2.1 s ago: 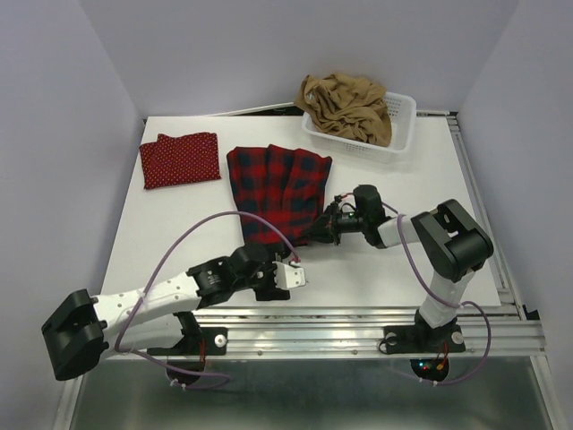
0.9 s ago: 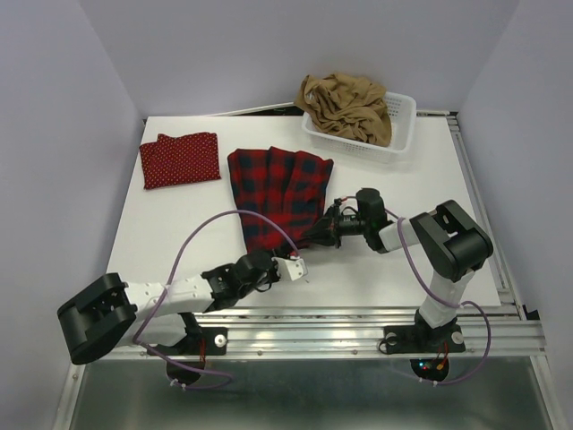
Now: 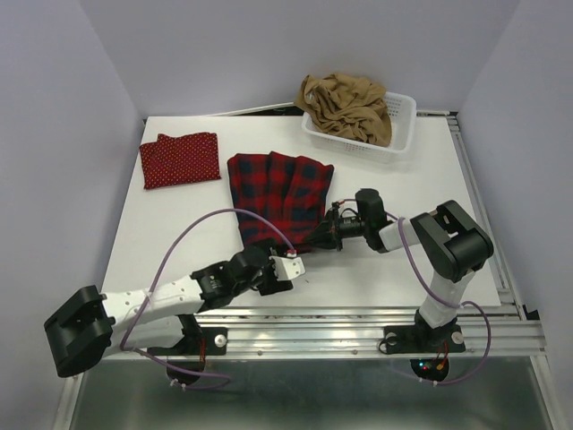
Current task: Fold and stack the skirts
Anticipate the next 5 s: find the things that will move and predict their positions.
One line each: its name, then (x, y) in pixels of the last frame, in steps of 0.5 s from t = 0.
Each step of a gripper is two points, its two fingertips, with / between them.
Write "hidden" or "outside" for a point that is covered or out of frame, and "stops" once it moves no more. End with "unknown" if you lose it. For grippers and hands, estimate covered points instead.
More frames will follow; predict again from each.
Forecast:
red plaid skirt: (279, 201) (279, 201) (279, 201) (279, 199) (279, 198) (279, 198) (279, 199) (280, 202) (285, 218) (291, 230) (297, 239)
robot's left gripper: (270, 245)/(279, 274) (275, 244)/(284, 273) (289, 237)/(295, 269) (285, 243)/(292, 273) (271, 231)/(282, 259) (271, 230)/(282, 258) (267, 224)/(280, 249) (276, 251)/(277, 252) (280, 268)/(280, 270) (289, 259)/(289, 261) (290, 248)/(290, 249)
robot's right gripper: (301, 242)/(302, 244) (301, 240)/(302, 243) (301, 241)/(302, 243) (300, 235)/(300, 238) (299, 232)/(300, 234) (300, 231)/(300, 234) (300, 232)/(300, 235) (303, 222)/(306, 235) (308, 176)/(314, 180) (281, 244)/(284, 245) (280, 274)/(283, 274)

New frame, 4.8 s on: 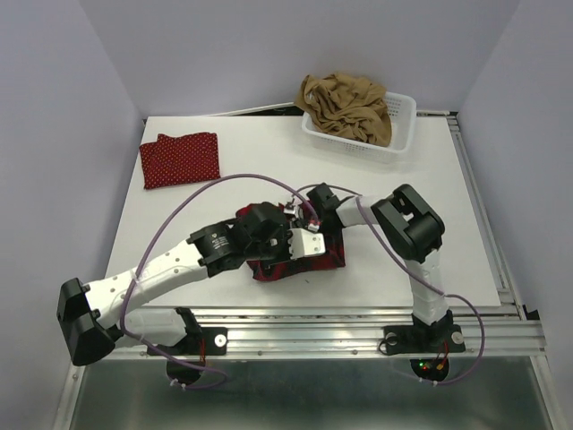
red plaid skirt: (294, 240) (300, 237) (303, 242) (305, 252) (305, 256) (305, 254) (305, 249) (306, 251) (305, 250) (304, 248) (305, 230)
robot's left gripper: (290, 248)/(290, 250) (292, 253)/(292, 255) (292, 265)/(292, 267) (297, 249)/(297, 250) (296, 229)/(296, 231) (295, 224)/(295, 225) (295, 221)/(296, 225) (299, 226)/(299, 233) (292, 183)/(297, 204) (289, 202)/(298, 215) (284, 233)/(290, 233)
robot's right gripper: (284, 264)/(286, 265) (276, 242)/(282, 240) (278, 194)/(284, 191) (291, 231)/(293, 230) (287, 245)/(288, 245) (286, 244)/(286, 244) (284, 240)/(285, 241) (286, 188)/(292, 189) (349, 139)/(358, 141) (314, 213)/(318, 216) (314, 238)/(321, 243)

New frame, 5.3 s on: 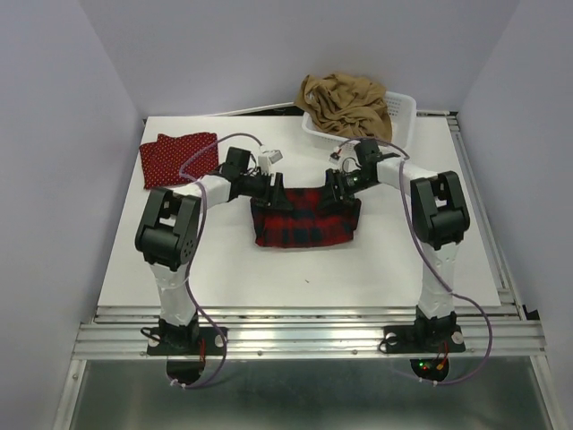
red plaid skirt: (305, 218) (306, 216) (306, 216) (306, 215) (306, 213) (307, 211) (307, 210) (306, 208) (303, 205) (301, 201) (283, 177)
robot's left gripper: (283, 205)/(293, 207) (216, 150)/(242, 155) (190, 198)/(214, 190) (199, 215)/(221, 205) (230, 228)/(246, 217) (261, 220)/(275, 212) (256, 219)/(274, 209) (265, 219)/(280, 208) (271, 214)/(281, 203) (273, 205)/(274, 204) (248, 178)/(252, 178)
robot's right gripper: (318, 210)/(327, 213) (282, 185)/(294, 178) (253, 216)/(265, 206) (258, 216)/(259, 215) (260, 199)/(260, 199) (256, 201)/(257, 201) (255, 199)/(255, 199) (255, 199)/(256, 199) (252, 198)/(253, 198) (247, 187)/(261, 189) (276, 143)/(298, 145)

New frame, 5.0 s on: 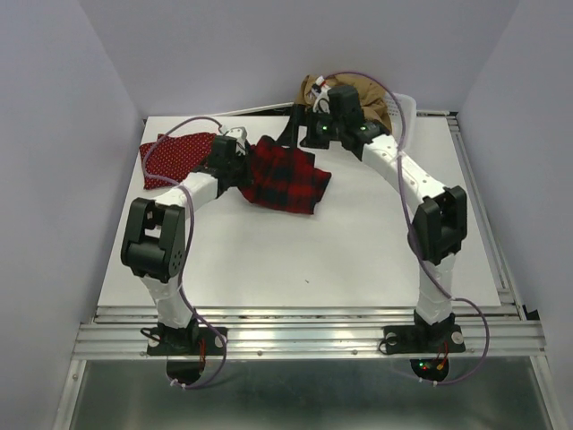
red plaid skirt: (283, 177) (240, 141) (232, 133) (222, 129) (203, 142) (184, 155) stops
robot's left gripper: (248, 178)/(252, 178) (213, 137)/(218, 137) (204, 132)/(209, 132) (204, 118)/(209, 118) (174, 128)/(178, 128) (159, 166)/(163, 164) (135, 158)/(162, 154) (114, 109)/(150, 112) (169, 129)/(202, 135) (174, 126)/(206, 131) (180, 124)/(211, 129)
robot's right gripper: (276, 143)/(298, 145) (290, 154)/(312, 154) (289, 155)/(311, 155) (289, 155)/(310, 156) (288, 156)/(310, 157) (288, 161)/(309, 162) (290, 164)/(312, 164) (336, 118)/(361, 115) (346, 127)/(371, 123) (359, 129)/(368, 127) (366, 109)/(366, 109)

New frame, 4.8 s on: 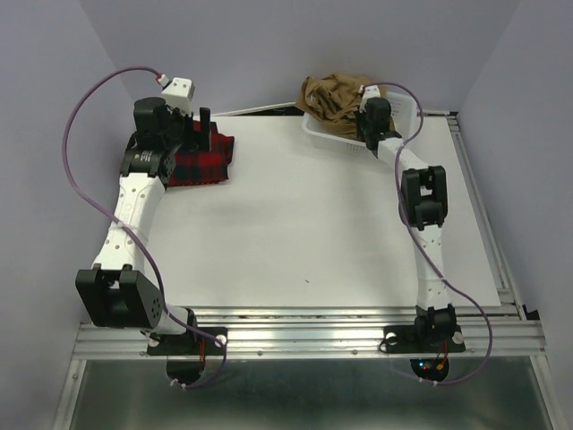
tan skirt: (346, 107) (349, 83) (358, 70) (331, 112) (315, 200) (316, 218) (316, 218) (315, 216) (313, 208) stops
robot's left gripper: (178, 127)/(210, 132) (182, 124)/(213, 128) (176, 124)/(207, 126) (174, 130)/(203, 135) (206, 166)/(228, 183) (269, 239)/(271, 260) (273, 228)/(276, 252) (277, 235)/(279, 261) (291, 242)/(288, 268) (293, 248)/(292, 253) (292, 247)/(292, 247)
robot's right gripper: (364, 124)/(364, 124) (375, 68)/(375, 68) (375, 15)/(375, 15) (371, 13)/(371, 13) (343, 201)/(343, 201) (348, 180)/(366, 179) (328, 250)/(343, 252) (328, 263)/(333, 263) (334, 204)/(334, 204) (340, 209)/(349, 209) (329, 245)/(344, 254)

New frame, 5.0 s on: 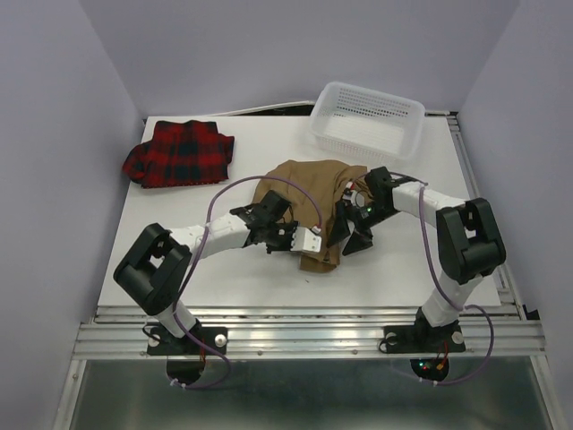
tan skirt: (312, 207) (312, 201) (313, 197) (286, 217) (266, 231) (271, 206) (273, 199) (271, 197) (265, 193) stops
robot's left gripper: (292, 247)/(292, 247) (291, 242)/(291, 242) (267, 199)/(267, 199) (243, 162)/(243, 162) (271, 236)/(271, 236) (269, 154)/(269, 154) (265, 181)/(265, 181) (255, 171)/(255, 171) (249, 168)/(249, 168) (239, 160)/(239, 160) (246, 175)/(246, 175)
robot's right gripper: (327, 246)/(342, 254) (325, 250)/(325, 250) (362, 177)/(362, 177) (402, 123)/(402, 123) (347, 233)/(360, 226) (343, 222)/(354, 208) (305, 233)/(316, 214) (314, 246)/(324, 229) (335, 232)/(335, 232) (315, 215)/(324, 190) (281, 245)/(292, 221)

